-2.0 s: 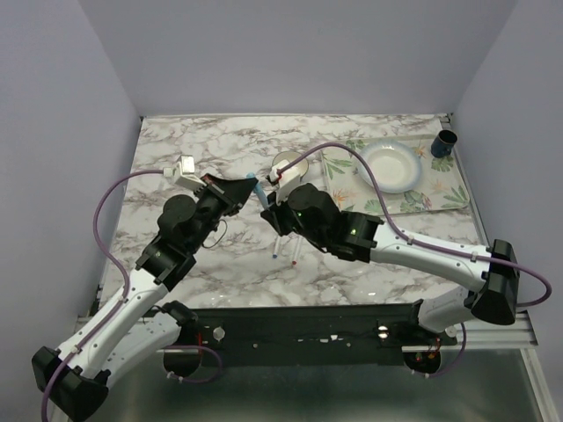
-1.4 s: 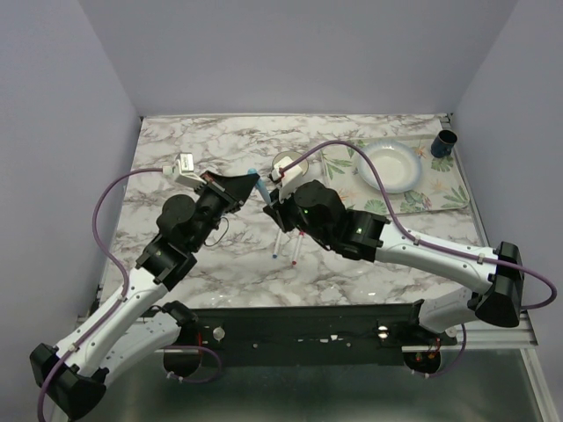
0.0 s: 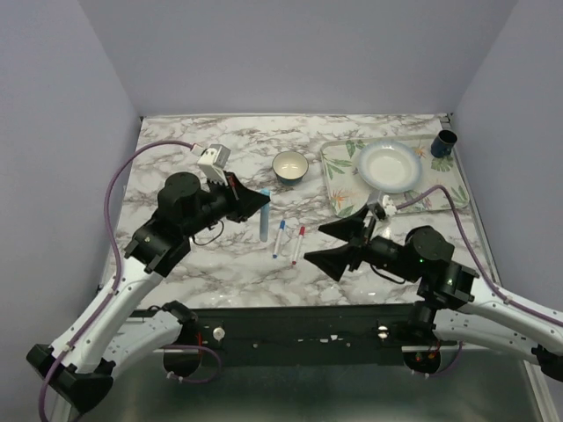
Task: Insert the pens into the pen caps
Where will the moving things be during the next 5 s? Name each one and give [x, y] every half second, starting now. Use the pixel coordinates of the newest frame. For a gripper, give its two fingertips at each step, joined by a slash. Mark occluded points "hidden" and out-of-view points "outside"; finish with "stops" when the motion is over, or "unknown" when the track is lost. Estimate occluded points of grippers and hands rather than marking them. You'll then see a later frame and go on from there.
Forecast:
light blue highlighter: [264, 215] [252, 230] [254, 244] stops
thin dark blue pen: hidden hidden [218, 201] [218, 201] [218, 202] [217, 203] [226, 203] [258, 205] [271, 218] [272, 213] [296, 211]
robot's left gripper: [268, 197]/[268, 197] [257, 212]/[257, 212] [259, 229]/[259, 229] [248, 205]/[267, 204] [211, 196]/[221, 193] [215, 199]/[217, 199] [220, 204]/[220, 204] [269, 205]/[269, 205] [273, 214]/[273, 214] [268, 214]/[277, 214] [213, 170]/[237, 166]
robot's right gripper: [305, 251]/[318, 227] [322, 245]/[340, 231] [326, 243]/[345, 231] [322, 243]/[343, 233] [327, 242]/[348, 233] [330, 240]/[351, 231] [315, 244]/[337, 234] [284, 241]/[298, 233] [269, 239]/[278, 233] [268, 233]/[268, 233] [292, 232]/[292, 232]

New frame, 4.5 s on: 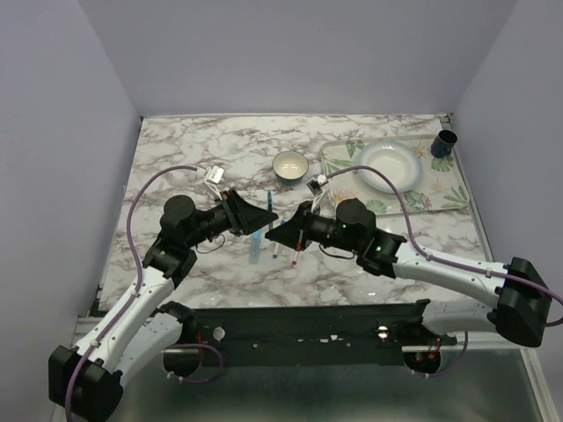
thin dark blue pen: [270, 213] [294, 211] [327, 212] [324, 219] [318, 221] [328, 219] [344, 219] [360, 221] [363, 222] [366, 223] [368, 224]
robot's left gripper: [269, 213]/[277, 213] [219, 170]/[243, 166] [148, 154]/[168, 155] [154, 177]/[166, 179] [156, 185]/[165, 186] [169, 189]/[169, 189] [237, 210]/[237, 210] [225, 225]/[225, 225] [227, 227]/[227, 230] [224, 205]/[226, 206] [218, 183]/[220, 182]
robot's right gripper: [267, 234]/[267, 234] [291, 232]/[291, 232] [319, 233]/[319, 233] [317, 240]/[317, 240] [314, 240]/[314, 240] [324, 237]/[324, 237] [337, 241]/[337, 241] [350, 242]/[350, 242] [351, 242]/[351, 242] [355, 243]/[355, 243] [357, 243]/[357, 243]

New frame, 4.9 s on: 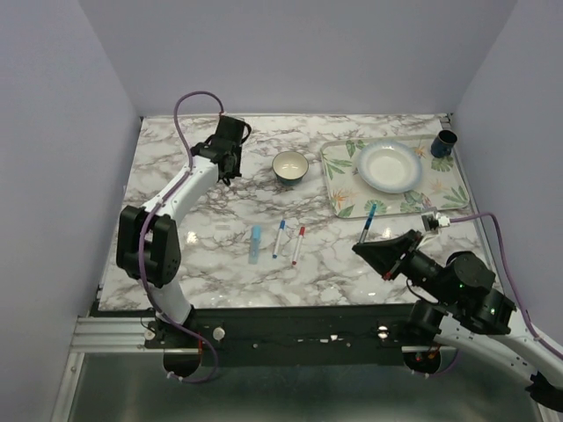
thin dark blue pen: [368, 224] [370, 223] [370, 222] [374, 222] [369, 222] [338, 227] [291, 240] [282, 236] [277, 233] stops
small clear pen cap: [222, 227] [222, 227] [222, 227] [222, 227] [222, 227] [233, 210] [259, 181] [264, 191] [267, 196] [267, 199] [268, 202]
robot's left gripper: [228, 172]/[228, 172] [217, 217]/[222, 210] [222, 236]/[226, 224] [218, 236]/[221, 226] [220, 233]/[220, 233] [228, 205]/[228, 205] [260, 177]/[260, 177] [266, 191]/[266, 191] [267, 194]/[267, 194] [267, 198]/[267, 198] [270, 202]/[270, 202]
robot's right gripper: [355, 243]/[355, 243] [357, 242]/[357, 242] [358, 242]/[358, 242] [362, 240]/[362, 240] [360, 240]/[360, 240] [331, 246]/[331, 246] [291, 263]/[291, 263] [280, 257]/[280, 257] stops

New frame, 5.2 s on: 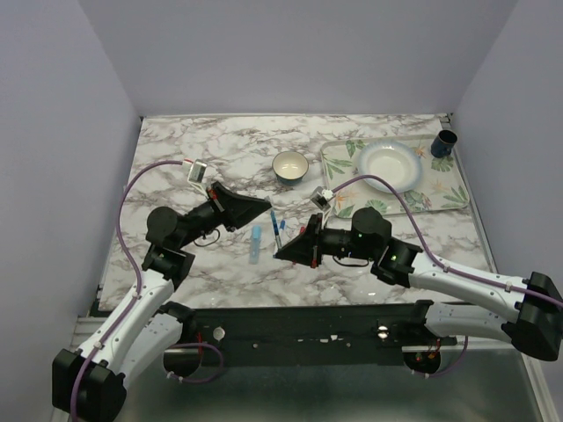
thin dark blue pen: [276, 230] [280, 229] [284, 227] [287, 223] [285, 225] [285, 225] [286, 218] [288, 206] [295, 201] [309, 202] [310, 205]
small clear pen cap: [269, 203] [274, 205] [278, 205] [281, 201] [281, 201] [281, 200] [283, 194] [283, 182] [284, 180] [295, 183] [304, 185]
robot's left gripper: [270, 202]/[270, 202] [276, 205]/[276, 205] [277, 208]/[280, 213] [277, 195]/[282, 202] [280, 192]/[283, 200] [284, 200]/[284, 200] [286, 193]/[286, 193] [288, 182]/[288, 182] [289, 181]/[289, 181] [298, 185]/[298, 185] [307, 187]/[307, 187]
robot's right gripper: [277, 253]/[277, 253] [281, 251]/[281, 251] [286, 243]/[286, 243] [286, 244]/[286, 244] [286, 247]/[286, 247] [286, 246]/[286, 246] [289, 236]/[289, 236] [292, 221]/[292, 221] [303, 215]/[303, 215] [318, 215]/[318, 215] [317, 223]/[317, 223]

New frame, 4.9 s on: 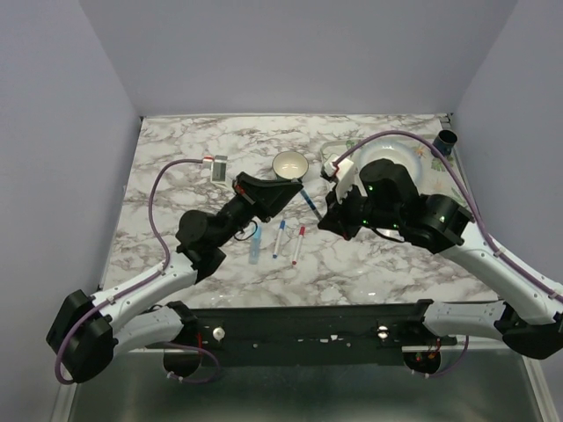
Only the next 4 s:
thin dark blue pen: [311, 205] [307, 206] [285, 220] [262, 234] [236, 245] [244, 250] stops
small clear pen cap: [299, 185] [318, 186] [296, 201] [269, 215] [236, 228] [239, 233] [239, 233] hidden hidden
robot's left gripper: [305, 187]/[305, 187] [322, 190]/[322, 190] [318, 192]/[318, 192] [269, 204]/[269, 204] [234, 219]/[234, 219] [224, 225]/[241, 220] [230, 179]/[256, 187] [230, 192]/[253, 209] [229, 193]/[253, 211]
robot's right gripper: [320, 219]/[320, 219] [294, 221]/[294, 221] [297, 219]/[303, 207] [326, 209]/[339, 194] [331, 218]/[350, 200] [329, 218]/[349, 203] [339, 218]/[362, 207] [340, 206]/[364, 199] [339, 206]/[363, 201]

